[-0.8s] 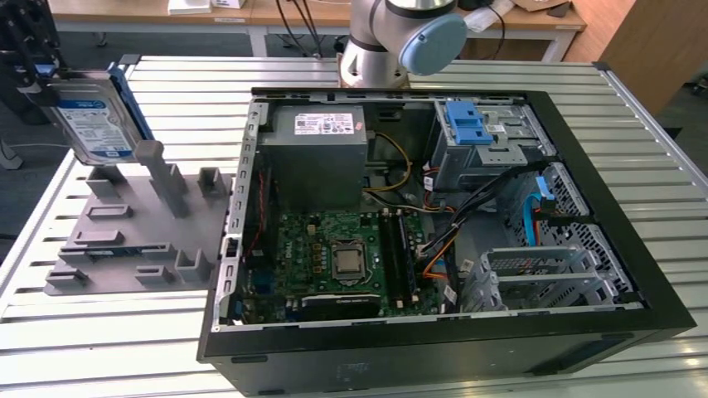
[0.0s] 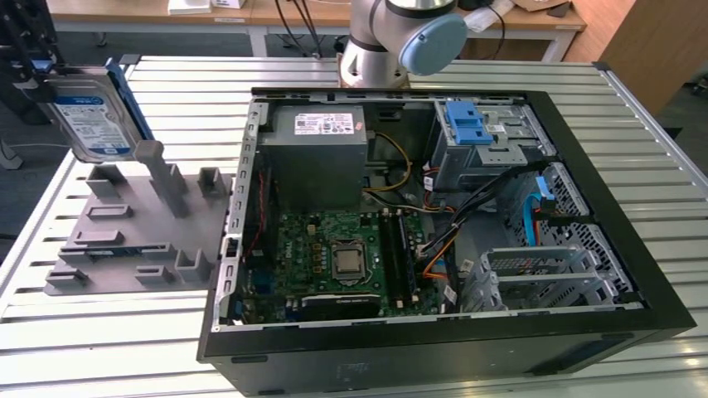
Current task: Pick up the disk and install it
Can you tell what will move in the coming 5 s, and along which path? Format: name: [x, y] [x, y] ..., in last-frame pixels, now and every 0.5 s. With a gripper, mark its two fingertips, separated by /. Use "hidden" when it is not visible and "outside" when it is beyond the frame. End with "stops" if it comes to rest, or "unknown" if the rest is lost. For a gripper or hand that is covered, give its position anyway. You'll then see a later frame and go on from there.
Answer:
hard disk in blue caddy: [92, 112] [90, 109] [89, 107] [88, 104] [86, 102] [85, 100] [83, 97] [82, 94] [80, 91] [78, 89] [77, 86]
gripper: [56, 85]/[46, 98] [54, 82]/[44, 95] [52, 79]/[42, 92] [50, 76]/[40, 89] [48, 73]/[38, 86] [46, 70]/[36, 83] [44, 67]/[34, 80] [43, 64]/[32, 77] [41, 61]/[30, 74] [39, 59]/[28, 72] [37, 55]/[25, 69]

